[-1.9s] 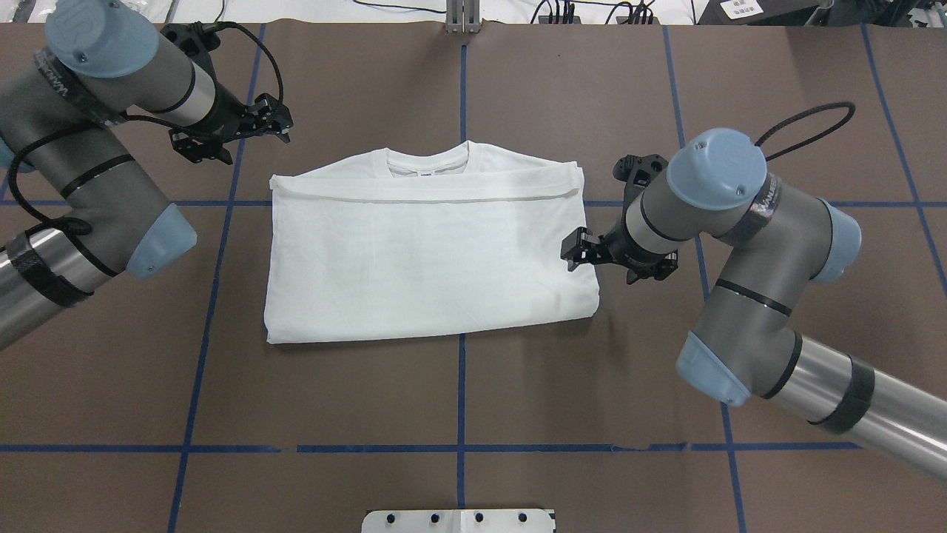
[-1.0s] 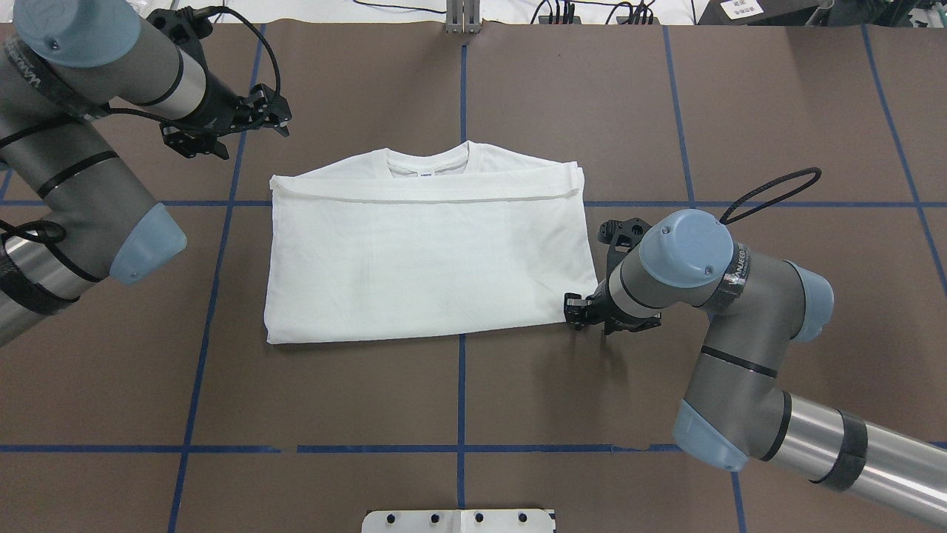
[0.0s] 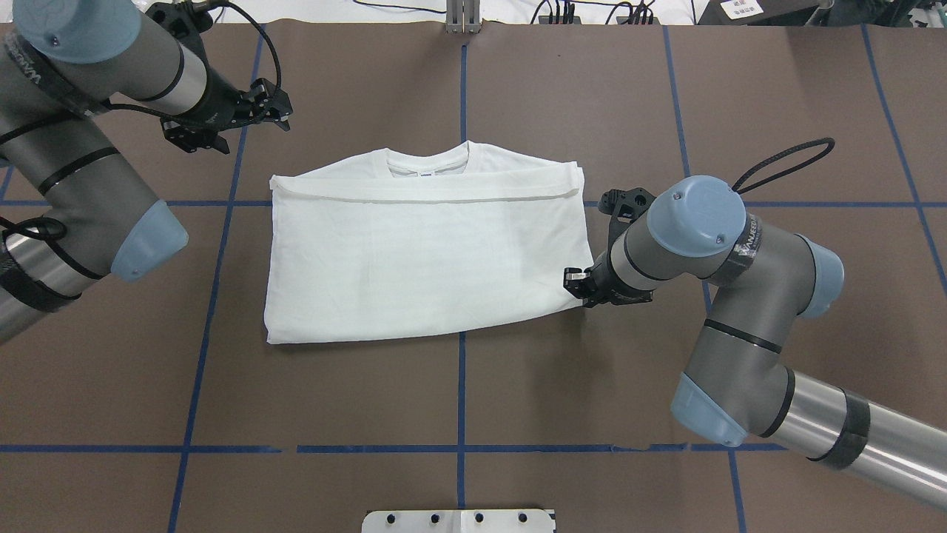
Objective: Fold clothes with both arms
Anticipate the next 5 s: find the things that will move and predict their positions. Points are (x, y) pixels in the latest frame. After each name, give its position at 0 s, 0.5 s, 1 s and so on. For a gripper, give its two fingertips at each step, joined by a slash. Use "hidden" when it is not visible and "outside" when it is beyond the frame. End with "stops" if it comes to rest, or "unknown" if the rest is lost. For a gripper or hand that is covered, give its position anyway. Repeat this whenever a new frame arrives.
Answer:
white folded T-shirt: (429, 246) (456, 258) (503, 303) (552, 352) (595, 399) (605, 410) stops
robot's left gripper: (229, 147)/(284, 127) (230, 146)/(286, 126) (232, 144)/(288, 124) (231, 141)/(287, 121) (228, 135)/(285, 115) (237, 141)/(294, 121) (302, 228)/(357, 206) (375, 350)/(427, 319) (393, 407)/(442, 375) (400, 423)/(439, 397) (413, 406)/(424, 399)
robot's right gripper: (587, 302)/(587, 302) (621, 335)/(621, 335) (660, 369)/(660, 369) (711, 478)/(711, 478) outside outside (616, 468)/(681, 482) (618, 351)/(679, 365) (617, 323)/(677, 338) stops

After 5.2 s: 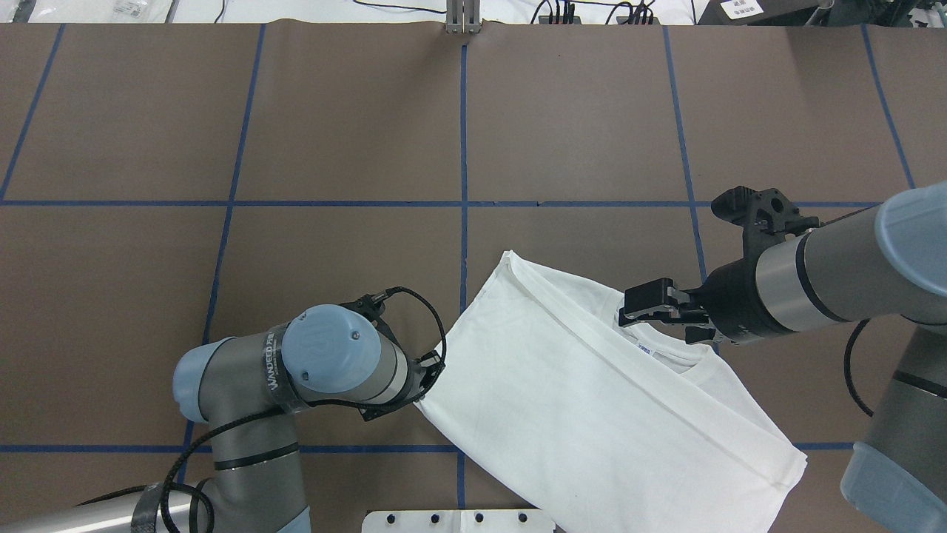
white folded T-shirt: (607, 409) (561, 370) (517, 331) (489, 287) (475, 254) stops
robot's left gripper: (417, 395)/(417, 394) (386, 319)/(387, 318) (358, 229)/(359, 229) (372, 151)/(373, 150) (392, 107)/(392, 107) (372, 91)/(391, 83) (313, 113)/(359, 97) (276, 151)/(328, 133) (261, 184)/(316, 167) (262, 194)/(317, 176) (265, 199)/(320, 181)
robot's right gripper: (621, 319)/(682, 335) (621, 318)/(682, 334) (616, 315)/(676, 331) (610, 312)/(671, 328) (610, 309)/(670, 326) (593, 287)/(652, 304) (563, 263)/(621, 279) (523, 286)/(583, 288) (497, 323)/(554, 317) (506, 358)/(562, 347) (517, 376)/(572, 363)

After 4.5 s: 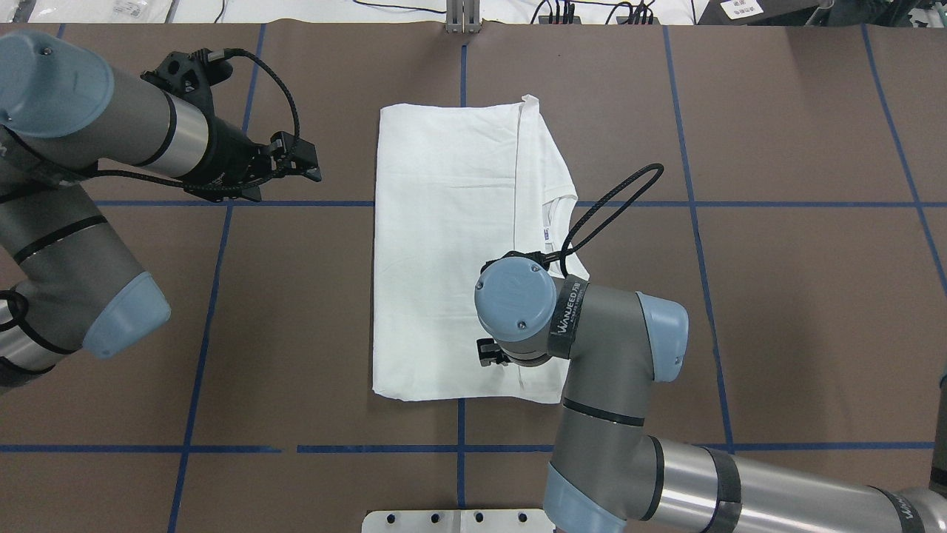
robot's left gripper: (262, 194)/(317, 176) (265, 199)/(320, 181) (267, 200)/(322, 182) (270, 204)/(325, 186) (281, 215)/(336, 198) (287, 222)/(342, 204) stops
robot's right gripper: (507, 359)/(563, 348) (517, 377)/(572, 363) (522, 381)/(576, 366) (529, 379)/(583, 363) (559, 364)/(613, 346) (588, 358)/(643, 339) (567, 336)/(623, 316) (536, 323)/(590, 303) (517, 311)/(569, 291) (520, 307)/(570, 286) (523, 303)/(573, 283)

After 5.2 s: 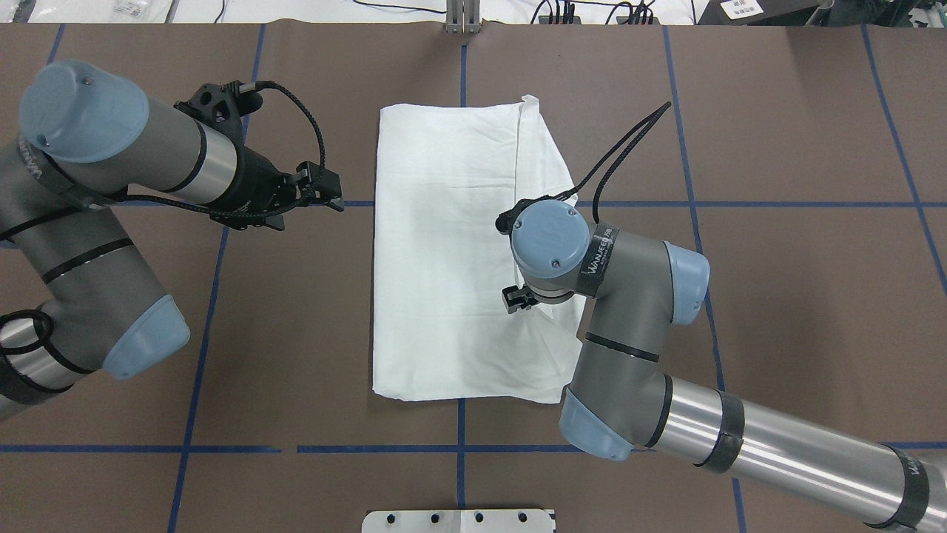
robot's left gripper: (285, 223)/(340, 206) (288, 221)/(344, 204) (289, 221)/(344, 204) (288, 221)/(343, 204) (288, 221)/(343, 205) (289, 221)/(344, 204) (290, 220)/(345, 204) (292, 220)/(347, 203) (296, 218)/(351, 201) (297, 222)/(352, 204) (348, 319)/(402, 295)
robot's right gripper: (528, 303)/(578, 283) (576, 290)/(626, 269) (596, 273)/(647, 251) (533, 262)/(584, 240) (517, 280)/(565, 258) (523, 282)/(571, 260) (540, 276)/(588, 255) (568, 262)/(618, 242) (590, 258)/(640, 238) (581, 243)/(633, 224) (574, 248)/(630, 234)

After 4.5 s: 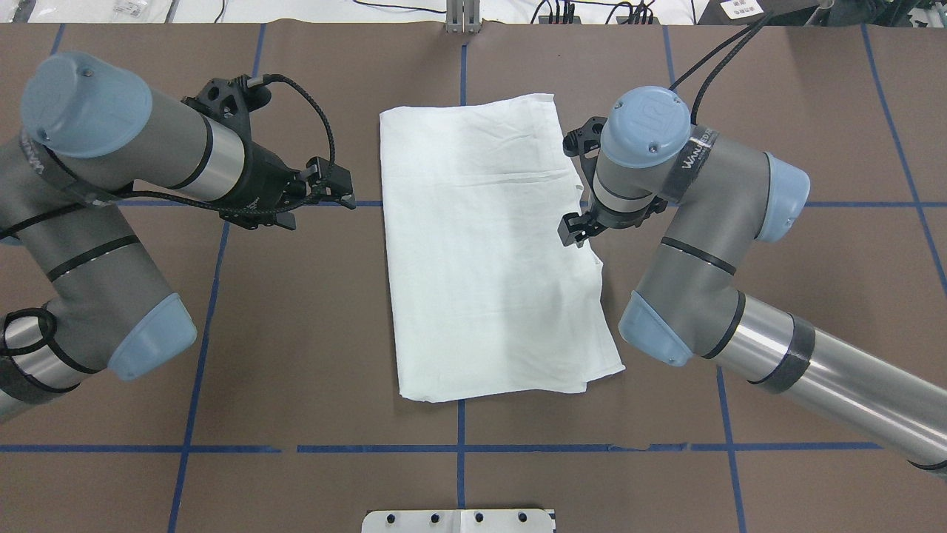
robot's left gripper: (298, 224)/(353, 206) (352, 325)/(405, 301) (382, 396)/(434, 371) (389, 396)/(437, 374) (393, 395)/(436, 374) (407, 391)/(434, 379) (420, 384)/(422, 383) (417, 379)/(418, 378) (413, 368)/(415, 367) stops
robot's right gripper: (580, 243)/(632, 224) (574, 248)/(630, 234) (569, 249)/(627, 238) (567, 249)/(625, 238) (566, 249)/(624, 238) (567, 248)/(625, 238) (564, 248)/(623, 239) (542, 269)/(603, 273) (523, 309)/(582, 325) (533, 327)/(589, 349) (551, 341)/(604, 366)

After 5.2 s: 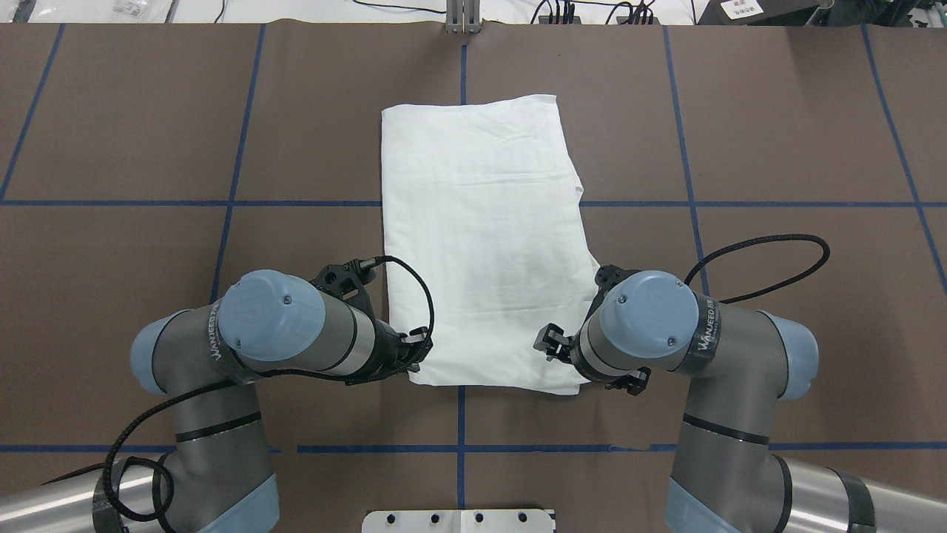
white folded T-shirt: (490, 247) (490, 247) (490, 247) (490, 247) (490, 247) (490, 247) (489, 247) (488, 247) (486, 247) (478, 266) (469, 329)
robot's left gripper: (413, 366)/(414, 366) (414, 366)/(415, 366) (415, 366)/(416, 365) (414, 366)/(416, 366) (414, 366)/(415, 366) (415, 366)/(416, 366) (415, 366)/(417, 366) (417, 366)/(418, 366) (417, 366)/(419, 366) (409, 382)/(410, 381) (390, 453)/(391, 452)
robot's right gripper: (552, 355)/(606, 380) (553, 366)/(606, 390) (557, 360)/(609, 384) (556, 361)/(608, 385) (552, 371)/(605, 394) (552, 373)/(603, 396) (553, 374)/(599, 395) (564, 374)/(575, 379) (561, 368)/(564, 369) (552, 377)/(555, 378) (541, 454)/(544, 455)

